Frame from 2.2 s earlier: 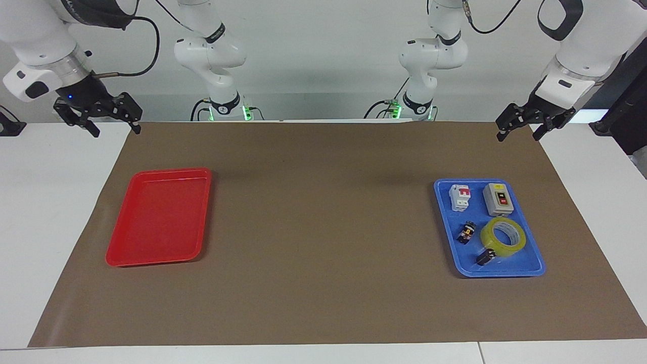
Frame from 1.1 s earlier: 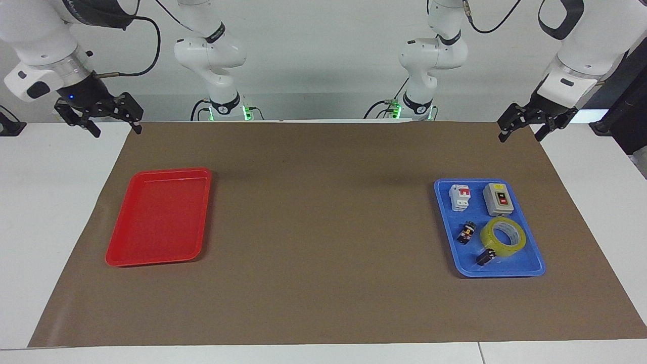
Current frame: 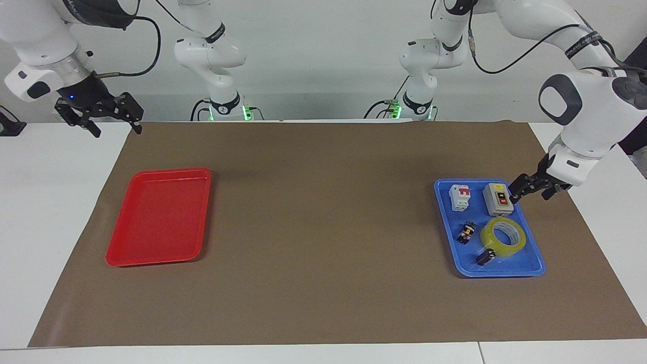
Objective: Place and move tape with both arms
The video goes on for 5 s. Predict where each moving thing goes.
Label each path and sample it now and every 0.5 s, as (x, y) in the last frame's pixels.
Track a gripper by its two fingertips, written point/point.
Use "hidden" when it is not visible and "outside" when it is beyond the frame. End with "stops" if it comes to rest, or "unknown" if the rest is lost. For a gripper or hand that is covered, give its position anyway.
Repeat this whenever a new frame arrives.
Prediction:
yellow tape roll: (503, 237) (503, 237) (503, 237) (503, 235) (499, 223) (453, 212) (369, 218) (330, 215) (320, 211) stops
robot's left gripper: (516, 205)/(546, 201) (507, 227)/(535, 224) (507, 234)/(530, 230) (506, 236)/(516, 234) (519, 226)/(526, 225) (467, 217)/(474, 216) (375, 219)/(381, 218) (330, 214)/(336, 213) (325, 214)/(346, 209) (390, 189)/(420, 183) (458, 169)/(489, 165)
robot's right gripper: (99, 134)/(137, 131) (99, 134)/(138, 131) (99, 134)/(138, 131) (100, 135)/(139, 131) (100, 135)/(139, 131) (100, 135)/(139, 131) (97, 134)/(136, 131) (98, 134)/(137, 131) (103, 136)/(142, 132) (195, 164)/(232, 161) (264, 209)/(295, 209)

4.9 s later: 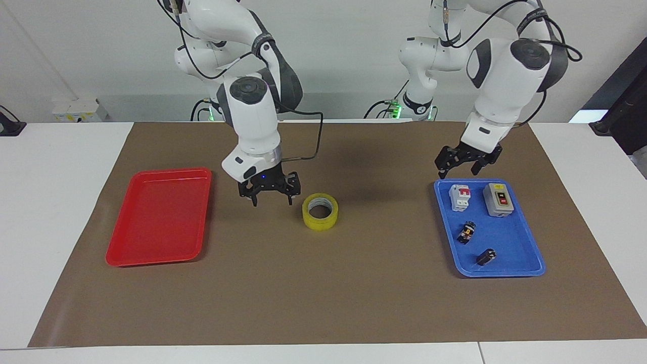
yellow tape roll: (320, 211) (320, 211) (320, 211) (320, 211) (315, 211) (299, 209) (223, 205) (171, 208) (155, 207) (162, 209) (168, 209)
robot's left gripper: (445, 176)/(475, 172) (495, 141)/(528, 139) (500, 135)/(532, 132) (506, 137)/(538, 135) stops
robot's right gripper: (257, 205)/(289, 204) (295, 212)/(323, 213) (289, 213)/(316, 213) (289, 212)/(311, 212) (302, 211)/(309, 210) (282, 210)/(288, 209) (201, 207)/(208, 206) (148, 210)/(155, 208) (134, 210)/(141, 209) (142, 212)/(149, 211) (145, 212)/(156, 210)

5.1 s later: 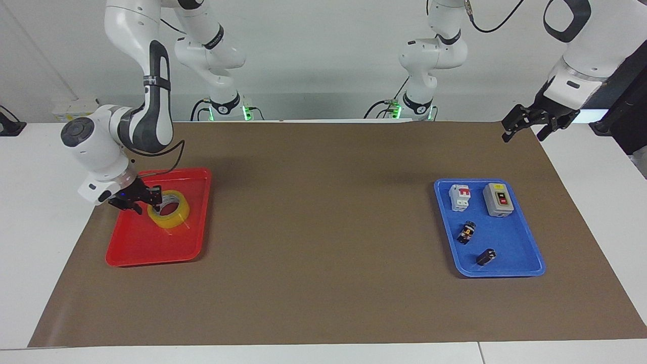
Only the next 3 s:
robot's right gripper: (141, 212)/(156, 209) (111, 192)/(146, 185) (97, 145)/(136, 139) (89, 128)/(128, 124) (87, 129)/(127, 127) stops

